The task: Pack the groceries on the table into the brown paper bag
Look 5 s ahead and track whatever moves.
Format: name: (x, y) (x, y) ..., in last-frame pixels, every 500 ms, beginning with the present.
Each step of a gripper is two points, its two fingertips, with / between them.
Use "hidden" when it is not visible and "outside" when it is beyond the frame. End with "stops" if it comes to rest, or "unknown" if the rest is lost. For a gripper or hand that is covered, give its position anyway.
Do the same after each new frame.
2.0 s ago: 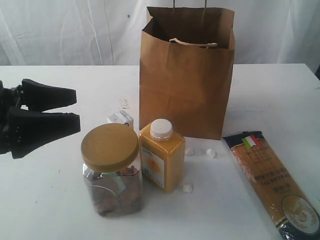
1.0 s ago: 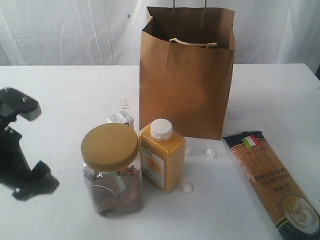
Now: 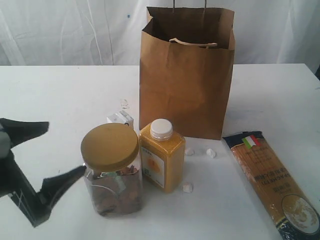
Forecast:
clear jar with gold lid: (113, 170) (111, 167) (112, 169) (112, 169) (112, 169) (112, 169) (112, 169) (112, 169) (112, 162) (110, 143) (102, 121)
robot's left gripper: (50, 128)/(87, 166) (53, 135)/(87, 158) (70, 161)/(91, 197) (82, 154)/(96, 193) (89, 158)/(101, 195) (98, 153)/(107, 190) (105, 156)/(113, 194) (107, 159)/(114, 193) (107, 155)/(114, 190) (103, 134)/(111, 172) (95, 110)/(105, 154)

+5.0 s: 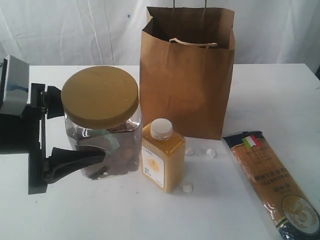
clear jar with gold lid: (102, 121) (92, 91) (70, 5) hidden hidden hidden hidden hidden hidden hidden hidden
robot's left gripper: (95, 110)/(105, 154) (86, 85)/(100, 133) outside outside outside outside outside outside outside outside outside

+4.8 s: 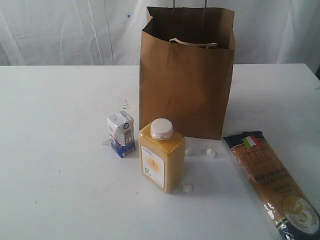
clear jar with gold lid: hidden (220, 15) (205, 4) (206, 4) (205, 6) (202, 11) (198, 17) (194, 23) (191, 25) stops
robot's left gripper: outside outside/(212, 31) outside outside outside/(191, 10) outside outside/(204, 2) outside/(198, 29) (168, 4)/(176, 46) (169, 4)/(177, 45) (172, 3)/(184, 43)

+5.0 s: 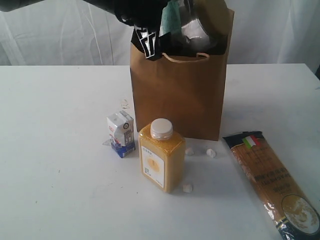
robot's left gripper: (172, 3)/(184, 43) (174, 7)/(185, 51) outside/(185, 39) (159, 32)/(165, 74) (83, 20)/(84, 22) outside outside outside outside outside outside
robot's right gripper: outside outside outside outside outside outside outside outside outside (231, 130)/(231, 130) (293, 122)/(293, 122)

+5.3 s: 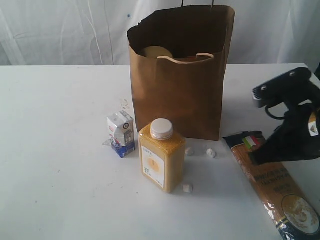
yellow bottle with white cap: (162, 156) (162, 156) (162, 156) (160, 156) (163, 160) (168, 167) (178, 170) (193, 133) (218, 20) (193, 6) (189, 21)
robot's right gripper: (276, 144)/(276, 144) (213, 172)/(226, 158) (170, 157)/(199, 130) (149, 160)/(177, 133) (152, 158)/(172, 138) (151, 158)/(172, 138) (159, 160)/(181, 137) (185, 139)/(211, 112) outside outside outside

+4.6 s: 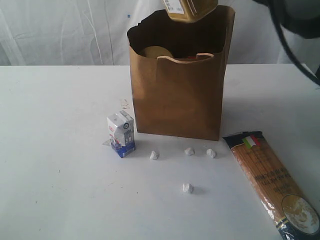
yellow bottle with white cap: (190, 4) (189, 24) (188, 39) (186, 45) (186, 49) stops
robot's right gripper: outside outside outside (158, 2)/outside outside outside outside (260, 113)/(261, 112) (214, 146)/(231, 138) (203, 154)/(219, 147) (207, 155)/(212, 152)

